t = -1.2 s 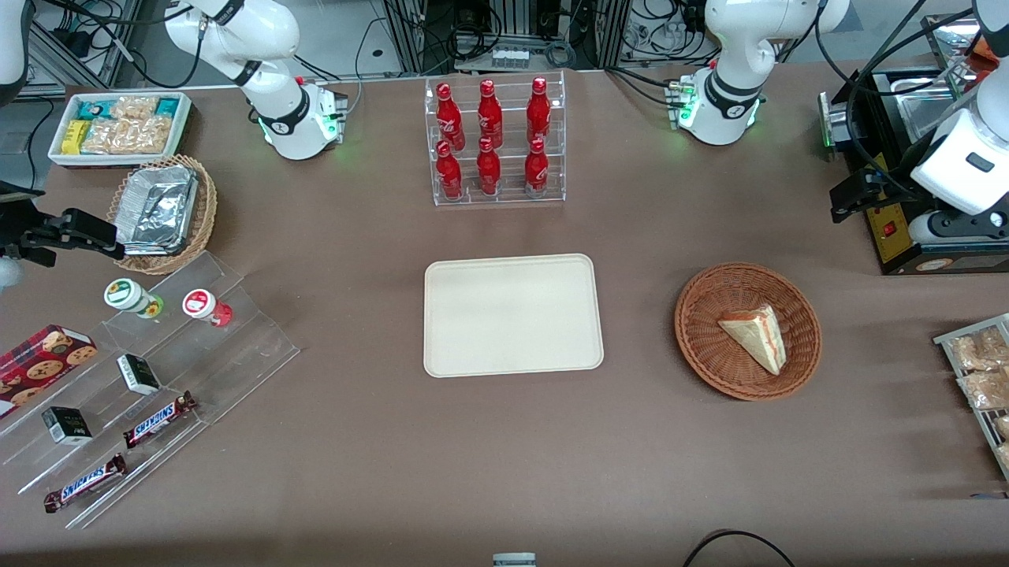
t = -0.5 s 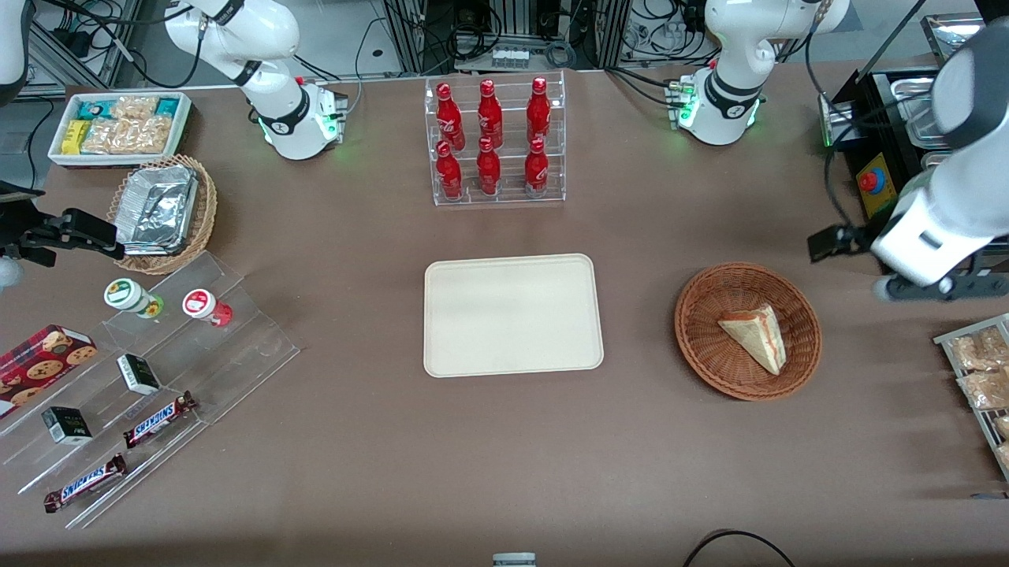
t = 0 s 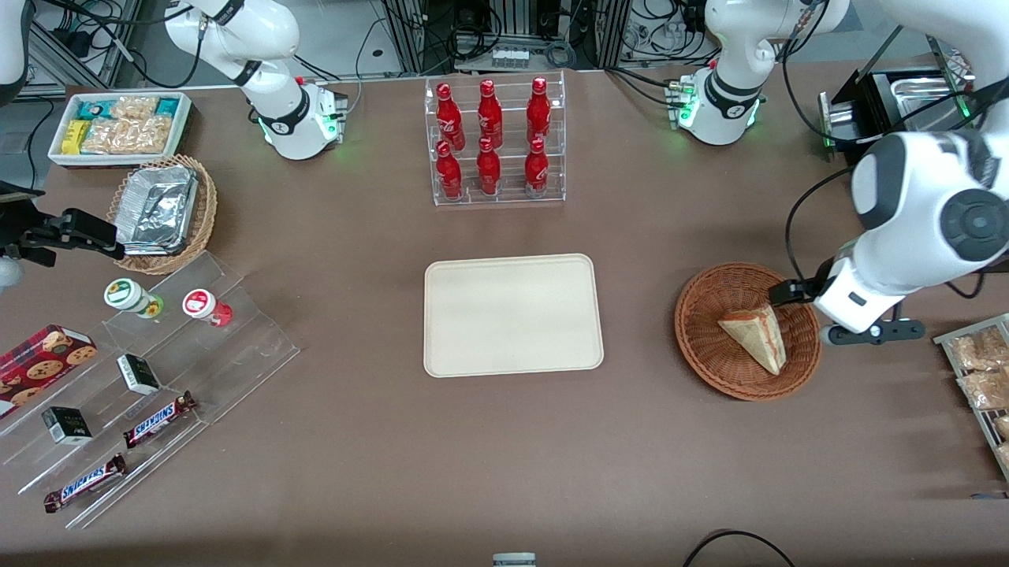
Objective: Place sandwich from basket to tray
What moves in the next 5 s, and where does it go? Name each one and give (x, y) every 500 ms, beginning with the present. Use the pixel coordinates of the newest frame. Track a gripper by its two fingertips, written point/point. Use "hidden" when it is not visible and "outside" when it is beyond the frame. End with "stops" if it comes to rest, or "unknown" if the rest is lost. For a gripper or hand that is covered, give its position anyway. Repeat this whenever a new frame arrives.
triangular sandwich: (757, 335) (757, 335) (757, 335) (757, 335) (757, 335) (738, 331) (701, 323) (664, 314) (583, 305) (527, 302) (511, 304)
gripper: (776, 302)/(828, 297) (758, 316)/(801, 299) (748, 320)/(786, 302) (746, 327)/(782, 308) (747, 330)/(775, 314) (755, 328)/(765, 322) (753, 298)/(761, 295) (672, 285)/(681, 283) (571, 277)/(580, 276) (521, 282)/(528, 282) (503, 288)/(510, 288)

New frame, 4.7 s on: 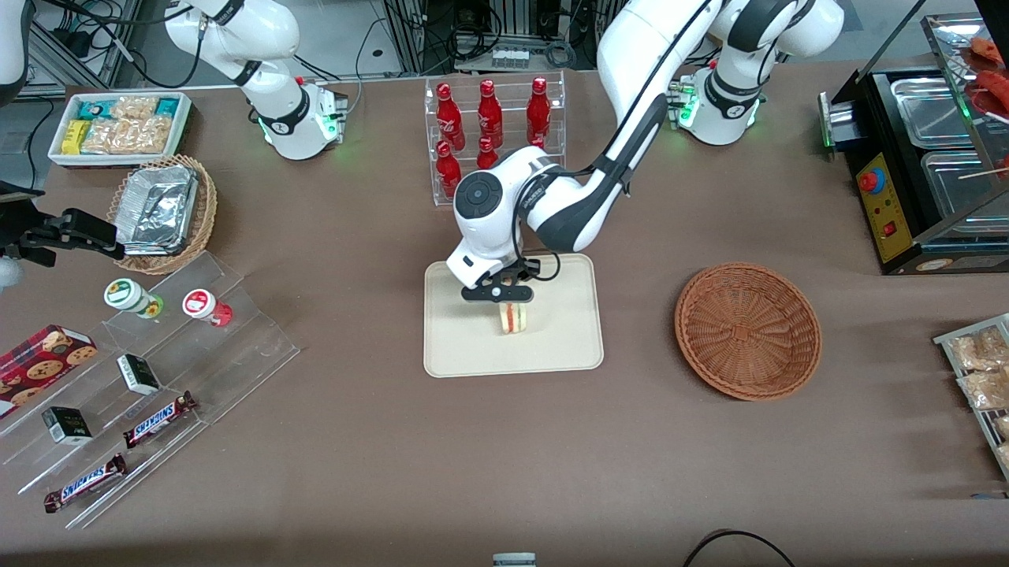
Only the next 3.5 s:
gripper: (509, 284)/(516, 283) (505, 290)/(512, 290) (501, 290)/(517, 290) (500, 288)/(544, 285) (569, 272)/(622, 259) (691, 231)/(754, 219) (766, 214)/(833, 203) (835, 186)/(904, 179)

